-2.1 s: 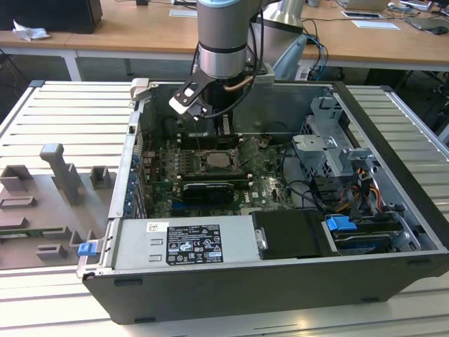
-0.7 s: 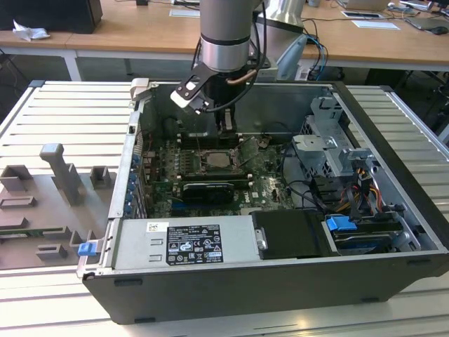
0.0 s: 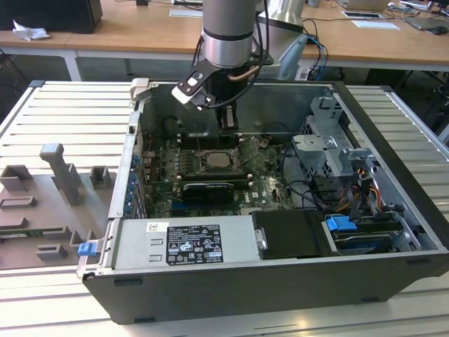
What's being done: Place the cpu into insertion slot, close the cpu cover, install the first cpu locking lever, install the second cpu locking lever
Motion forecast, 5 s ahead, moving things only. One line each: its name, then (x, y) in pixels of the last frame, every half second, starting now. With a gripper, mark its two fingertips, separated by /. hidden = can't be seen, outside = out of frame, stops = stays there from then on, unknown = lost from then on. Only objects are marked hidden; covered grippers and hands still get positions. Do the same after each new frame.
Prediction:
gripper: (224, 143)/(224, 143) (224, 140)/(224, 140) (224, 139)/(224, 139) (225, 139)/(225, 138) (226, 139)/(226, 138) (231, 138)/(231, 138) (234, 138)/(234, 138) (237, 138)/(237, 138) (238, 138)/(238, 138) (241, 138)/(241, 138) (243, 138)/(243, 138)

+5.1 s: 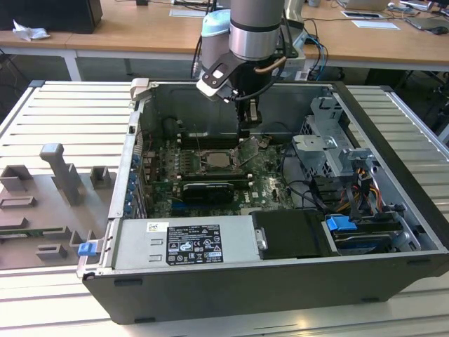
gripper: (243, 138)/(243, 138) (244, 138)/(244, 138) (246, 138)/(246, 138) (247, 138)/(247, 138) (248, 138)/(248, 138) (251, 138)/(251, 138) (254, 138)/(254, 138) (258, 138)/(258, 138) stops

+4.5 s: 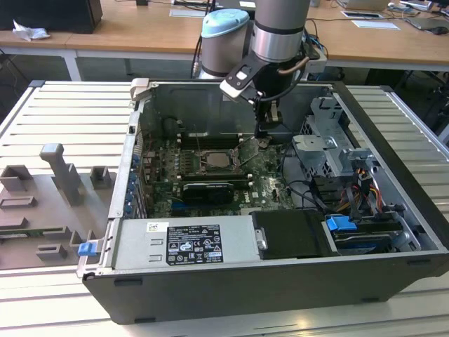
gripper: (261, 138)/(261, 138) (261, 140)/(261, 139) (262, 140)/(262, 140) (265, 140)/(265, 140) (266, 140)/(266, 140) (267, 141)/(267, 141) (267, 144)/(267, 144) (265, 147)/(265, 147) (261, 147)/(261, 147) stops

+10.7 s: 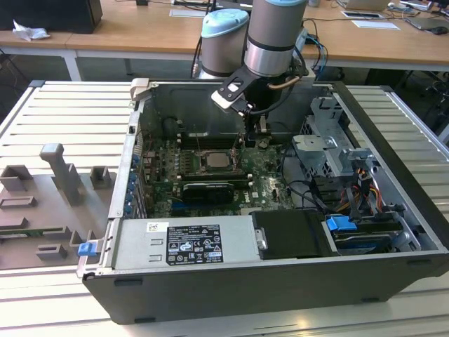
metal cpu socket cover: (239, 147) (238, 147) (238, 147) (238, 147) (238, 147) (237, 147) (237, 147) (237, 147) (235, 147) (226, 155) (220, 161)
gripper: (249, 147)/(249, 147) (249, 147)/(249, 147) (248, 147)/(248, 147) (248, 147)/(248, 147) (247, 147)/(247, 147) (247, 147)/(247, 147) (246, 147)/(246, 147) (246, 147)/(246, 147) (245, 147)/(245, 147) (241, 148)/(241, 147) (238, 150)/(238, 149)

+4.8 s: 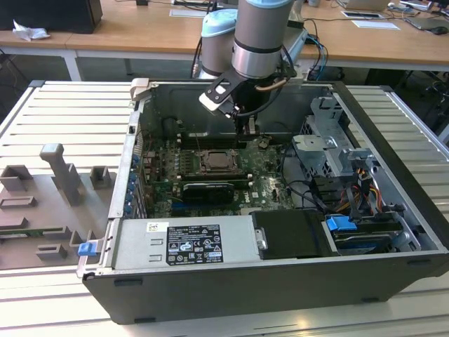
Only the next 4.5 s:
gripper: (240, 149)/(240, 149) (233, 150)/(233, 150) (226, 150)/(226, 150) (223, 150)/(223, 150) (220, 150)/(220, 150) (219, 150)/(219, 150) (219, 148)/(219, 148) (219, 144)/(219, 144) stops

